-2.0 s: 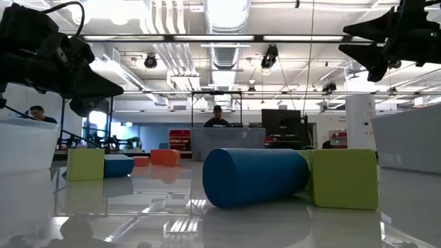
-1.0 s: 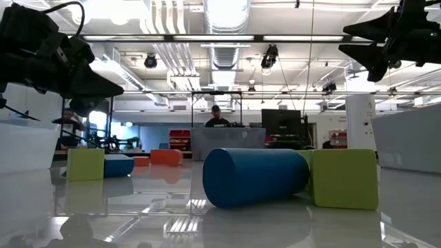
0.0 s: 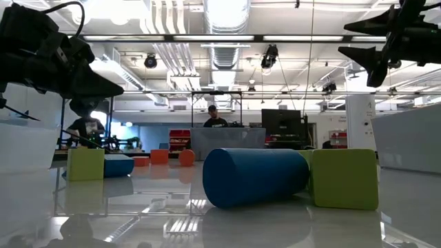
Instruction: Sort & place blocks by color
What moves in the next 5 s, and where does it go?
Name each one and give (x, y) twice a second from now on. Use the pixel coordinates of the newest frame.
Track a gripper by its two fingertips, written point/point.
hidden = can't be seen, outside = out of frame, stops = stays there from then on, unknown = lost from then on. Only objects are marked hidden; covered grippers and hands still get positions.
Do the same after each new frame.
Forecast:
orange cylinder: (187, 158) (180, 158) (176, 158) (172, 158) (174, 158) (178, 158) (182, 158) (184, 158) (181, 158) stops
robot's left gripper: (121, 100)/(121, 100) (125, 32)/(125, 32) (117, 4)/(117, 4) (139, 13)/(139, 13) (138, 78)/(138, 78) (155, 107)/(155, 107) (155, 118)/(159, 116) (146, 139)/(163, 136) (149, 148)/(167, 146) (152, 153)/(169, 152) (155, 153)/(165, 152)
robot's right gripper: (339, 35)/(336, 54) (342, 23)/(337, 44) (342, 24)/(337, 46) stops

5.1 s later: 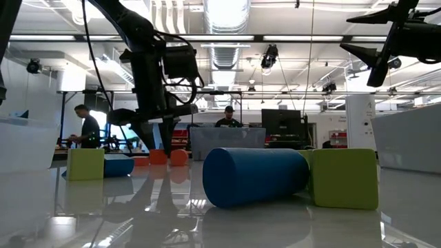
orange rectangular block: (158, 156) (156, 128) (179, 72) (175, 66) (189, 83) (211, 96) (220, 118) hidden hidden hidden hidden
robot's left gripper: (156, 153)/(165, 152) (154, 124)/(163, 122) (179, 67)/(185, 62) (169, 62)/(170, 57) (190, 81)/(189, 77) (211, 93)/(210, 91) (220, 115)/(220, 114) (222, 133)/(222, 133) (221, 144)/(221, 144) stops
robot's right gripper: (341, 28)/(337, 49) (340, 28)/(337, 49) (341, 27)/(337, 50) (340, 18)/(338, 41) outside/(348, 9) outside/(348, 10) outside/(347, 12) outside/(347, 14) stops

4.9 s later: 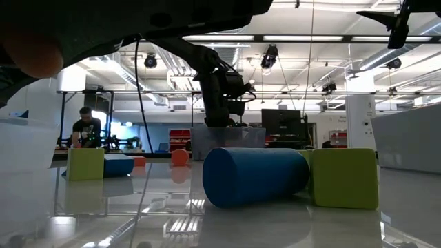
robot's left gripper: (221, 145)/(222, 145) (221, 145)/(222, 145) (221, 145)/(222, 145) (221, 145)/(222, 145) (223, 122)/(224, 122) (227, 49)/(230, 39) outside (194, 11)/outside (185, 22)/outside (186, 23)/(191, 1) (188, 15)/outside
robot's right gripper: outside/(347, 15) outside/(347, 16) outside/(347, 16) outside/(347, 16) outside/(347, 16) (334, 5)/(335, 26) (310, 7)/(315, 27) (299, 16)/(309, 34) (291, 46)/(306, 60) (282, 89)/(296, 98) (296, 135)/(308, 138)

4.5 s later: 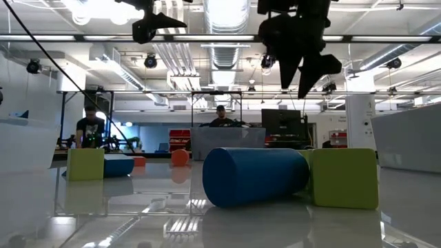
robot's left gripper: (186, 24)/(191, 2) (188, 16)/outside (188, 15)/outside (188, 15)/outside (188, 15)/outside (189, 11)/outside outside outside outside outside outside
robot's right gripper: (281, 87)/(296, 96) (295, 132)/(308, 136) (294, 154)/(306, 156) (294, 159)/(304, 160) (293, 158)/(299, 159) (264, 89)/(269, 95) outside outside outside outside outside

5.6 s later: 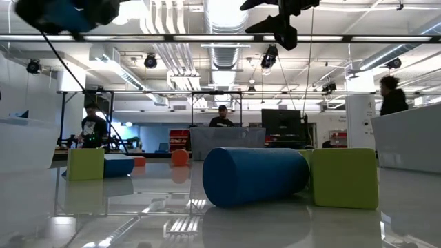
blue triangular block: (68, 15) (3, 63) hidden hidden hidden hidden hidden hidden hidden hidden hidden
robot's left gripper: (77, 37)/(89, 29) (9, 82)/(24, 80) outside outside outside outside outside/(3, 99) (109, 14)/outside outside outside outside
robot's right gripper: (239, 5)/(243, 26) (240, 8)/(244, 28) (242, 12)/(246, 31) (242, 12)/(246, 32) (242, 13)/(246, 32) (242, 13)/(246, 32) (246, 4)/(250, 27) (297, 20)/(304, 46) (319, 73)/(328, 92) (310, 119)/(314, 126) (311, 144)/(314, 149)

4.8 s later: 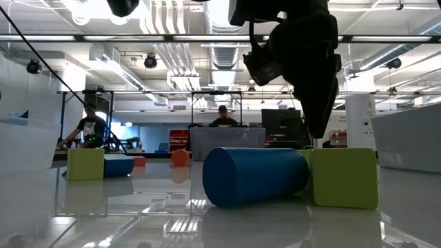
green arch block: (319, 164) (319, 158) (319, 151) (321, 122) (325, 59) (365, 30) (406, 70) (431, 94) hidden hidden hidden
robot's left gripper: outside outside outside outside outside outside (172, 1)/outside (173, 5)/outside (173, 9)/outside (173, 11)/outside (173, 37)/(180, 21)
robot's right gripper: (311, 132)/(314, 138) (315, 168)/(319, 168) (319, 174)/(321, 173) (316, 129)/(320, 133) (299, 39)/(313, 49) (355, 32)/(369, 38) (415, 57)/(431, 58) (432, 112)/outside outside (439, 147)/outside outside

